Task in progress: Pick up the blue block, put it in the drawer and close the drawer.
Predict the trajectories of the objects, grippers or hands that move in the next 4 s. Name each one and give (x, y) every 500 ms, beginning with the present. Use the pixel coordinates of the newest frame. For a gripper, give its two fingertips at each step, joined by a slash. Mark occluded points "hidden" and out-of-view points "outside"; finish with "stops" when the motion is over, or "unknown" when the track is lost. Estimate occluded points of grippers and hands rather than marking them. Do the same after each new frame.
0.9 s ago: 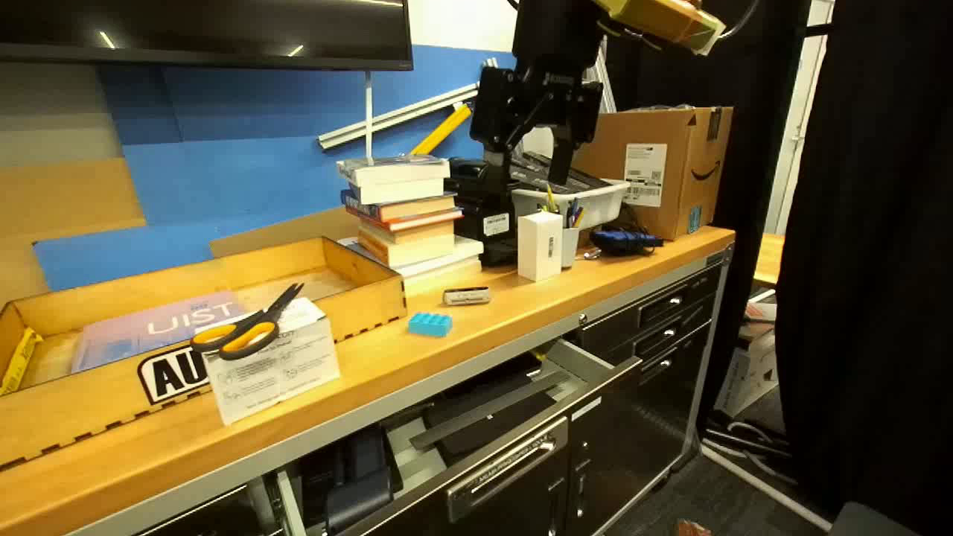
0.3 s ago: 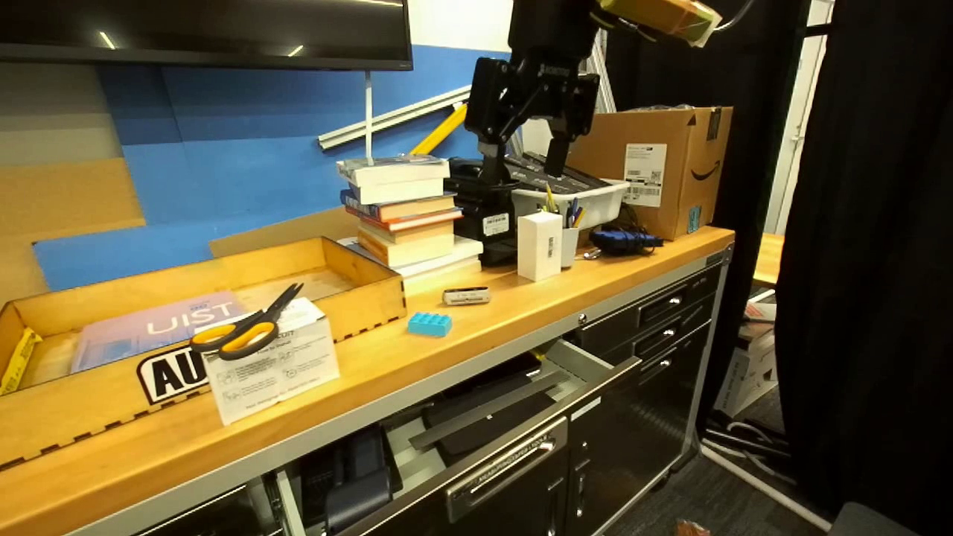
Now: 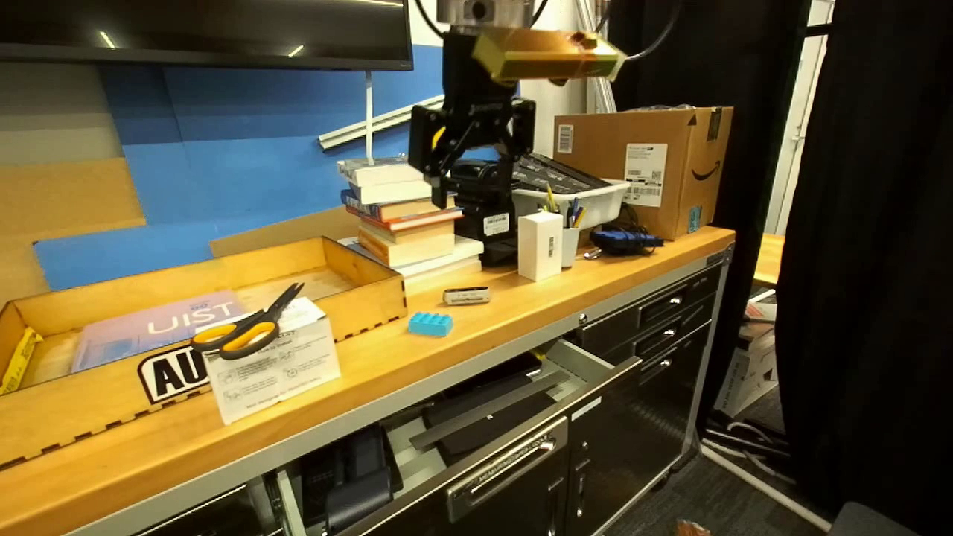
blue block: (430, 323) (430, 323) (430, 323) (434, 325) (447, 331) (478, 355) (470, 399) (481, 397) (491, 396)
gripper: (500, 191)/(442, 206) (450, 256)/(401, 278) (454, 308)/(410, 331) (451, 322)/(424, 336) (461, 330)/(444, 339) (494, 356)/(475, 366) (484, 404)/(462, 418) (521, 378)/(469, 406) (604, 400)/(549, 431)

